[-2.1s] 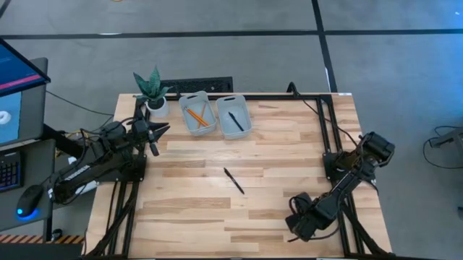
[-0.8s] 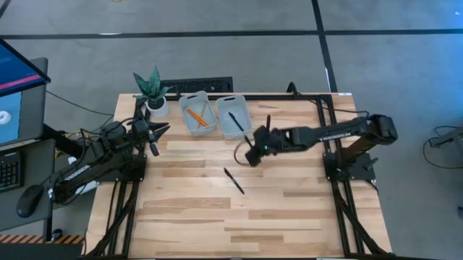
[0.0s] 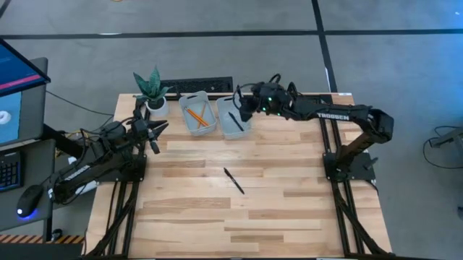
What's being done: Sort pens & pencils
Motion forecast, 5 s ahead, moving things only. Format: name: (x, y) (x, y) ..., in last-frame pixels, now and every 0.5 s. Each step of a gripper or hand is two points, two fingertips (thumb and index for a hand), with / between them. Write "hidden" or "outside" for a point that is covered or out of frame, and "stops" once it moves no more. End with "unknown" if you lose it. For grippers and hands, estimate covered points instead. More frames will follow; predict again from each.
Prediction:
black pen: (244, 101) (234, 110) (234, 119) (234, 124) (232, 125) (231, 125) (231, 125) hidden (231, 125) stops
robot's right gripper: (239, 100)/(241, 99) (231, 109)/(232, 108) (235, 121)/(236, 120) (235, 122)/(236, 121) (234, 123)/(237, 120) (228, 118)/(231, 114) (223, 128)/(225, 123) (230, 150)/(232, 145) (233, 150)/(236, 142) (237, 166)/(242, 155) (231, 170)/(238, 161)

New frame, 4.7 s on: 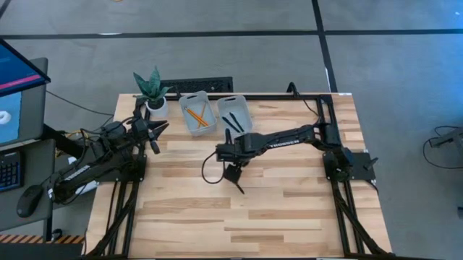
robot's right gripper: (233, 169)/(239, 160) (229, 174)/(236, 165) (228, 178)/(235, 169) (230, 183)/(236, 174) (231, 185)/(237, 176) (230, 187)/(236, 178) (230, 186)/(236, 178) (231, 186)/(237, 177) (232, 185)/(238, 177) (234, 185)/(238, 180) (236, 184)/(239, 180)

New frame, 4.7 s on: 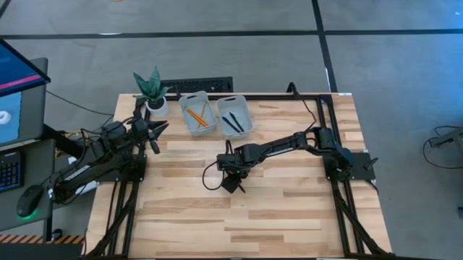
black pen: (234, 180) (236, 179) (237, 178) (239, 177) (240, 176) (240, 175) (239, 171) (237, 164) (230, 151) (229, 124) (235, 114)
robot's right gripper: (235, 184)/(238, 180) (237, 184)/(240, 180) (238, 184)/(241, 181) (242, 179)/(244, 177) (241, 178)/(243, 175) (240, 175)/(242, 174) (240, 174)/(241, 173) (239, 169)/(240, 168) (230, 157)/(231, 156) (228, 124)/(229, 123) (236, 113)/(237, 112)

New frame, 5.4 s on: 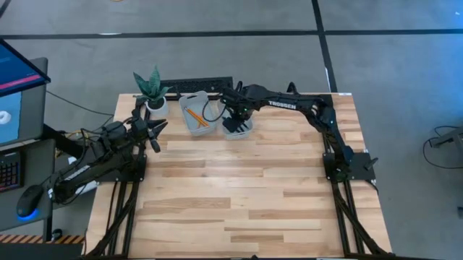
robot's right gripper: (238, 120)/(239, 119) (243, 127)/(244, 126) (243, 128)/(245, 126) (242, 128)/(244, 126) (240, 125)/(244, 122) (226, 99)/(230, 95) (267, 68)/(271, 63) (283, 92)/(285, 87) (290, 110)/(292, 106) (301, 116)/(302, 112) (300, 119)/(302, 115)

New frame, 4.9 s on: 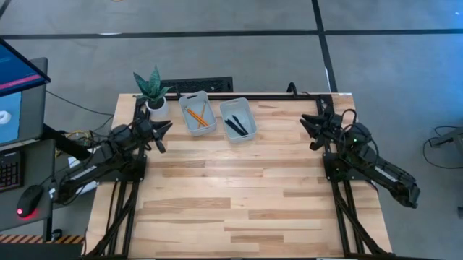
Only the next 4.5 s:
human hand: outside outside outside outside outside outside outside (23, 188)/(35, 190) (24, 196)/(34, 194) (21, 198)/(30, 195)

